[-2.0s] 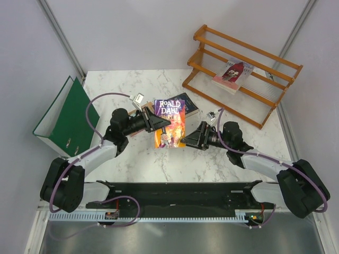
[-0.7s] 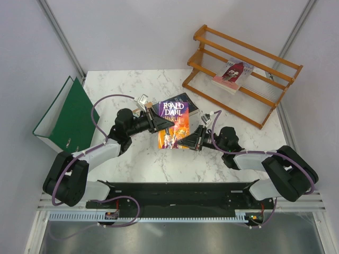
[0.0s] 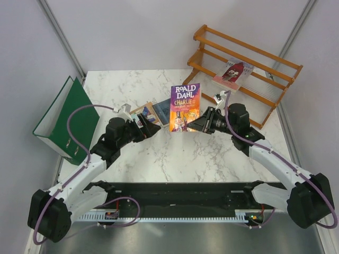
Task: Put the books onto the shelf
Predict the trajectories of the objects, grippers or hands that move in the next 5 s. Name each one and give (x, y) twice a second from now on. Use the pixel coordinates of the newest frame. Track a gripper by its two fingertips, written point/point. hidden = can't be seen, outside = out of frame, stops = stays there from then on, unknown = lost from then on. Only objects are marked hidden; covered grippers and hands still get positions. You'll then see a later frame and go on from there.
purple and orange Roald Dahl book: (185, 108) (202, 95) (212, 85) (219, 82) (227, 80) (229, 78) (226, 78) (222, 77) (223, 76) (226, 75) (228, 74)
robot's left gripper: (148, 131)/(160, 127) (144, 143)/(156, 139) (144, 146)/(155, 142) (144, 147)/(155, 143) (144, 147)/(155, 143) (144, 147)/(155, 143) (144, 147)/(155, 143) (143, 148)/(155, 144) stops
robot's right gripper: (188, 125)/(189, 125) (204, 107)/(205, 108) (211, 100)/(211, 100) (216, 95)/(216, 96) (223, 93)/(224, 94) (225, 90)/(225, 91) (223, 88)/(224, 89) (219, 89)/(219, 90) (215, 90)/(215, 91) (220, 85)/(220, 86) (226, 85)/(226, 86)

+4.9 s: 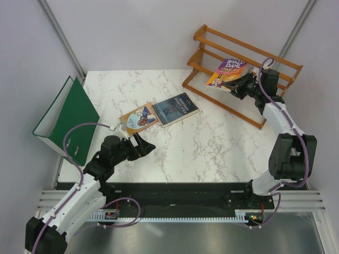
purple and orange Roald Dahl book: (227, 75) (231, 74) (232, 74) (233, 76) (233, 76) (233, 76) (233, 76) (233, 75) stops
robot's right gripper: (224, 85)/(224, 86) (228, 83)/(228, 84) (228, 84)/(229, 86) (229, 84)/(232, 92) (228, 90)/(232, 100) (233, 98)/(237, 103) (217, 88)/(217, 88) (220, 99)/(220, 99) (224, 97)/(224, 97) (226, 93)/(226, 93) (228, 91)/(228, 91)

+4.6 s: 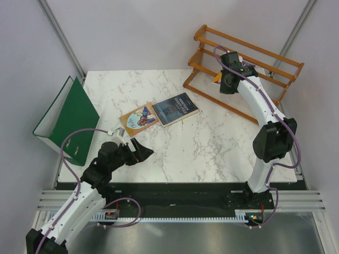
dark blue Nineteen Eighty-Four book: (175, 110) (175, 110) (175, 110) (175, 110) (175, 110) (175, 110) (176, 110) (176, 111) (178, 117) (179, 123) (181, 129)
robot's left gripper: (141, 154)/(152, 151) (141, 155)/(152, 151) (141, 156)/(152, 152) (140, 156)/(152, 152) (144, 135)/(158, 132) (151, 109)/(165, 107) (152, 101)/(165, 98) (158, 107)/(170, 104) (166, 124)/(177, 123) (164, 132)/(176, 131) (165, 141)/(174, 136)
robot's right gripper: (227, 93)/(227, 93) (228, 91)/(228, 91) (228, 88)/(228, 88) (224, 90)/(228, 91) (200, 118)/(207, 119) (188, 132)/(196, 138) (182, 122)/(187, 130) (179, 117)/(183, 125) (186, 117)/(189, 123) (188, 123)/(189, 124) (189, 130)/(189, 132)

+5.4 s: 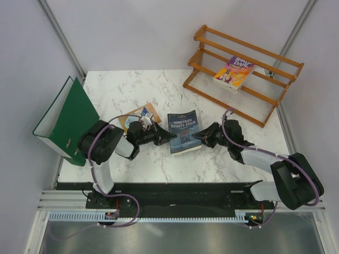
dark blue Nineteen Eighty-Four book: (184, 132) (186, 131) (189, 130) (188, 137) (187, 143) (186, 150) (186, 152) (190, 147) (197, 133) (199, 122) (199, 125)
robot's left gripper: (176, 136)/(176, 136) (177, 133)/(177, 133) (180, 133)/(180, 132) (183, 129)/(184, 128) (177, 143)/(178, 143) (176, 150)/(178, 150) (179, 156)/(184, 154) (188, 152)/(190, 152) (195, 135)/(196, 135) (198, 125)/(199, 125) (198, 129)/(199, 128)
robot's right gripper: (193, 136)/(194, 137) (196, 135)/(202, 143) (198, 142)/(204, 150) (199, 146)/(204, 154) (200, 146)/(204, 154) (196, 149)/(202, 156) (195, 153)/(198, 156) (193, 148)/(199, 155) (203, 139)/(208, 147) (203, 139)/(208, 147) (203, 136)/(207, 144)

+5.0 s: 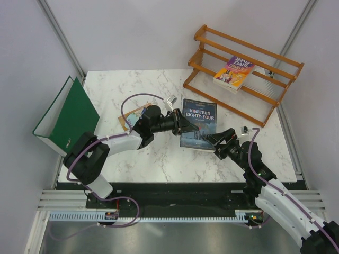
dark blue Nineteen Eighty-Four book: (199, 125) (200, 126) (201, 130) (201, 140) (204, 125) (205, 115) (212, 111) (218, 109) (222, 108) stops
robot's left gripper: (198, 129)/(199, 128) (199, 131)/(200, 130) (194, 134)/(198, 133) (165, 130)/(175, 127) (160, 140)/(170, 137) (159, 144)/(169, 141) (158, 146)/(168, 144) (157, 150)/(167, 148) (157, 151)/(167, 149) (156, 155)/(166, 153) (156, 156)/(165, 154)
robot's right gripper: (203, 136)/(207, 144) (202, 139)/(203, 140) (202, 142)/(202, 144) (203, 148)/(204, 150) (205, 132)/(206, 134) (206, 122)/(207, 123) (212, 117)/(213, 119) (218, 115)/(218, 117) (222, 112)/(223, 116) (223, 111)/(224, 117) (223, 120)/(223, 120)

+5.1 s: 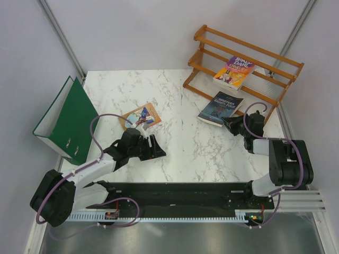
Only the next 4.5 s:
dark blue Nineteen Eighty-Four book: (221, 108) (223, 106) (227, 103) (230, 102) stops
robot's right gripper: (223, 120)/(223, 120) (224, 117)/(224, 118) (227, 108)/(228, 109) (232, 106)/(234, 110) (237, 109)/(241, 117) (233, 123)/(237, 131) (233, 126)/(233, 126) (230, 126)/(230, 126) (230, 121)/(230, 122) (230, 119)/(230, 119)

